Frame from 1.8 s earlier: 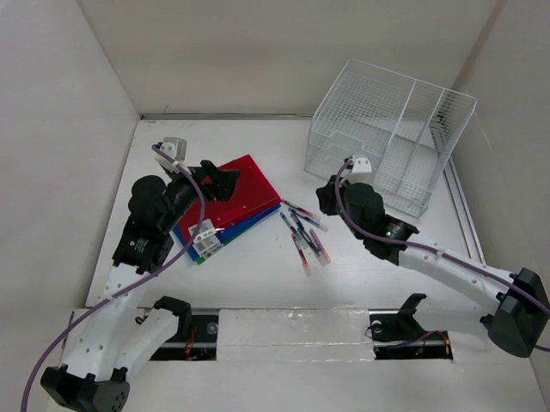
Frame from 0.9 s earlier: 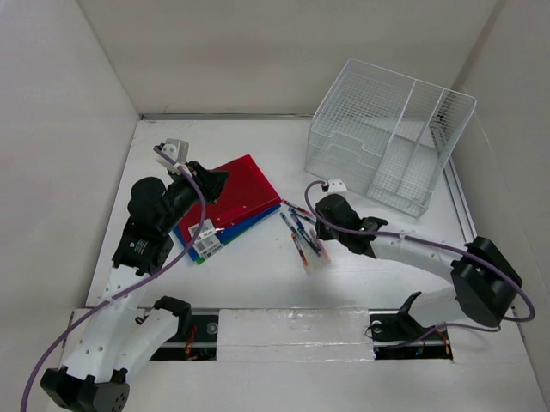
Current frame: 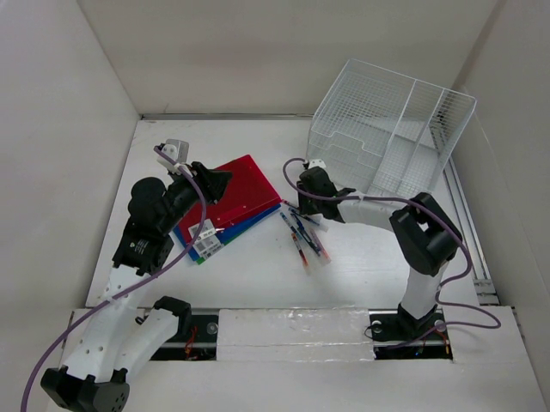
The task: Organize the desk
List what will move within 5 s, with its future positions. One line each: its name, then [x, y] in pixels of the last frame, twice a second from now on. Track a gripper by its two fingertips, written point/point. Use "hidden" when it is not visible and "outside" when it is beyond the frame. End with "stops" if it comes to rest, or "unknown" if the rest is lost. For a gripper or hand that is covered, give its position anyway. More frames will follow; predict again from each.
red pen: [301, 210] [303, 205] [320, 190] [366, 181] hidden hidden [415, 124] [375, 101] [364, 105] stops
robot's right gripper: [302, 206]/[311, 205] [302, 203]/[306, 202] [313, 194]/[314, 194] [376, 178]/[377, 178] [406, 179]/[407, 180] [413, 170]/[413, 171] [417, 120]/[417, 121] [368, 87]/[386, 99] [338, 152]/[338, 152] [309, 216]/[320, 216] [306, 219]/[312, 218]

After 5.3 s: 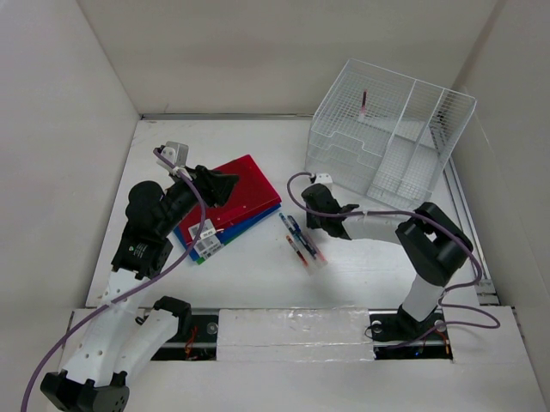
red pen: [363, 106] [363, 106] [370, 104] [381, 100] [381, 100] [381, 100] [381, 100] [381, 100] [381, 100] [381, 100] hidden
pink highlighter pen: [316, 247] [317, 247] [317, 247] [317, 247] [317, 247] [317, 247] [317, 247] [322, 242] [335, 197] [356, 122] [364, 106]
robot's right gripper: [313, 217]/[313, 217] [326, 190]/[326, 190] [358, 85]/[370, 91] [330, 157]/[330, 157] [310, 226]/[317, 225] [316, 237]/[320, 236] [315, 241]/[320, 240] [315, 243]/[317, 243] [332, 187]/[332, 187] [365, 99]/[365, 100] [342, 134]/[342, 134]

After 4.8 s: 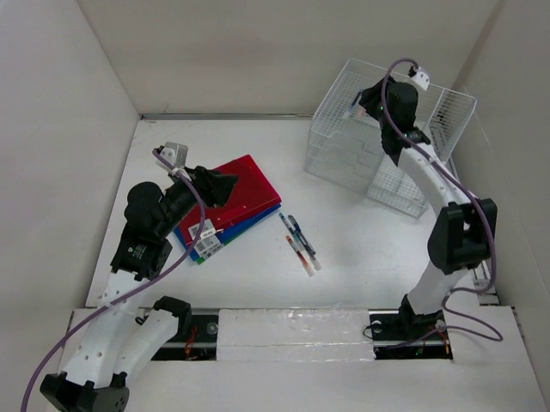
dark blue ballpoint pen: [302, 234] [302, 234] [302, 234] [300, 234] [309, 205] [327, 159] [348, 123] [363, 100] stops
black pen: [308, 251] [308, 251] [308, 251] [305, 251] [298, 253] [292, 254] [292, 254] [292, 254] [292, 254] [292, 254] hidden
orange pen: [299, 256] [299, 256] [299, 256] [298, 256] [290, 259] [281, 263] stops
robot's right gripper: [364, 92]/[373, 98] [305, 218]/[311, 218] [298, 229]/[304, 229] [301, 229]/[303, 228] [305, 217]/[305, 217] [354, 120]/[354, 120] [363, 86]/[374, 95] [302, 201]/[303, 201] [296, 250]/[303, 249] [296, 260]/[303, 258] [291, 261]/[300, 259]

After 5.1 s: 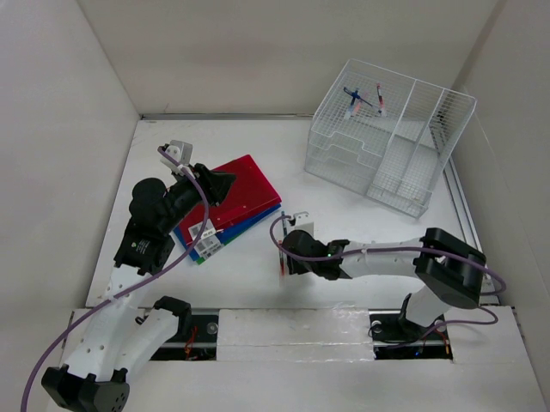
black pen: hidden [283, 251] [301, 238] [344, 133] [352, 92] [354, 85] stops
light blue pen: [285, 233] [271, 238] [268, 239] [268, 239] [268, 239] [268, 239] hidden hidden hidden [328, 159] [348, 102]
robot's right gripper: [289, 263]/[298, 260] [289, 258]/[291, 258] [304, 247]/[306, 247] [343, 133]/[345, 133] [353, 95]/[367, 102] [292, 193]/[294, 193] [269, 234]/[278, 231] [271, 238]/[278, 236] [298, 232]/[298, 232] [336, 142]/[336, 142] [350, 91]/[363, 97]

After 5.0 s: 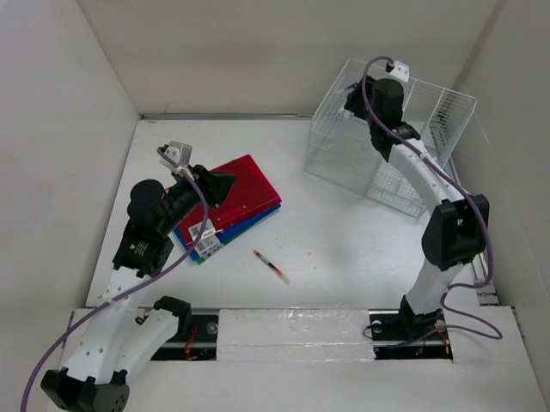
dark blue ballpoint pen: hidden [358, 99] [358, 99] [358, 99] [359, 99] [359, 99] [359, 99] hidden [372, 104] stops
orange pen: [272, 267] [272, 267] [271, 265] [270, 264] [269, 267] [277, 235] [309, 149] [354, 88] stops
robot's right gripper: [348, 95]/[362, 101] [277, 230]/[285, 227] [262, 276]/[272, 268] [266, 266]/[275, 260] [265, 264]/[276, 257] [271, 261]/[271, 261] [315, 135]/[315, 135] [355, 86]/[370, 92] [284, 183]/[288, 183] [273, 196]/[289, 197] [269, 195]/[279, 196]

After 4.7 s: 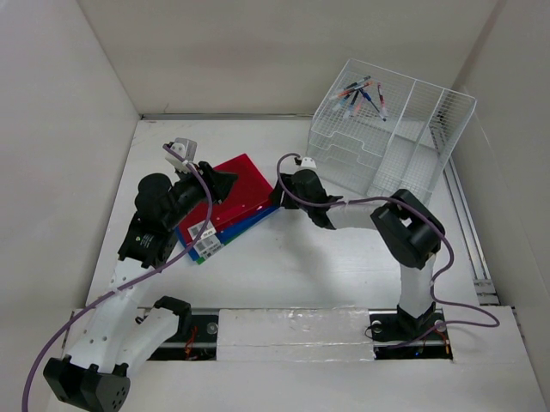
robot's left gripper: [228, 172]/[236, 174] [228, 172]/[236, 174] [228, 172]/[236, 174] [229, 173]/[237, 174] [229, 172]/[236, 174] [229, 172]/[236, 174] [228, 173]/[236, 174] [230, 180]/[234, 179] [224, 199]/[234, 195] [218, 213]/[229, 208] [237, 223]/[249, 220]
robot's right gripper: [271, 195]/[285, 196] [274, 195]/[277, 196] [286, 195]/[286, 195] [270, 190]/[279, 190] [268, 194]/[278, 194] [271, 195]/[272, 195] [270, 203]/[270, 203] [271, 212]/[271, 212] [271, 213]/[275, 213] [269, 209]/[275, 209] [266, 211]/[267, 211]

